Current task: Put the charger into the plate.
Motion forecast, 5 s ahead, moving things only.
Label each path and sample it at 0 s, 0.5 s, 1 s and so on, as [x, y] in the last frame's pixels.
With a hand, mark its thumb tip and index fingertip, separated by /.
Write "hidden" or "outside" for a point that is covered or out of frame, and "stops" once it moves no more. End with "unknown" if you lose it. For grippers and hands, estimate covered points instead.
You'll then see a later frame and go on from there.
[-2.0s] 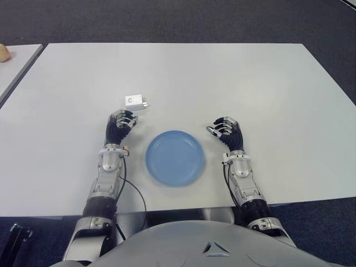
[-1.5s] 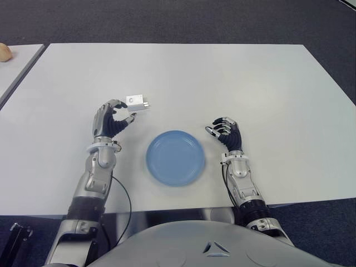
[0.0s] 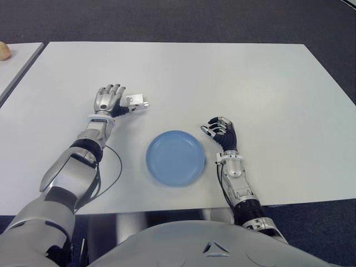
white charger: [136, 102] [136, 102] [136, 102] [136, 102] [136, 102] [136, 103] [136, 104] [136, 104] [136, 104] [137, 97] [141, 75]
left robot hand: [137, 107]/[125, 88] [142, 112]/[131, 94] [142, 112]/[133, 94] [142, 112]/[135, 93] [143, 112]/[136, 92] [142, 113]/[136, 93] [141, 114]/[133, 95] [141, 114]/[133, 95] [141, 115]/[132, 95] [141, 106]/[131, 88] [149, 86]/[137, 66]

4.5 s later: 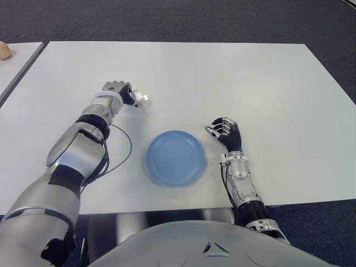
white charger: [137, 97] [141, 75] [161, 81] [173, 111] [180, 137] [179, 147] [180, 151] [181, 150] stops
left robot hand: [141, 106]/[131, 88] [149, 86]/[137, 66] [168, 94]/[159, 70] [178, 125]/[174, 100] [183, 151]/[182, 125] [181, 160]/[181, 134] [179, 162]/[184, 136] [182, 158]/[189, 129] [184, 154]/[194, 121] [183, 144]/[189, 111] [176, 127]/[167, 96]

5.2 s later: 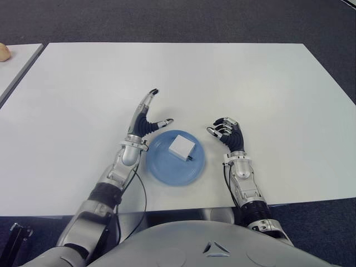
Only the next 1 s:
left robot hand: [173, 120]/[158, 91] [159, 115]/[146, 97] [148, 119]/[139, 111]

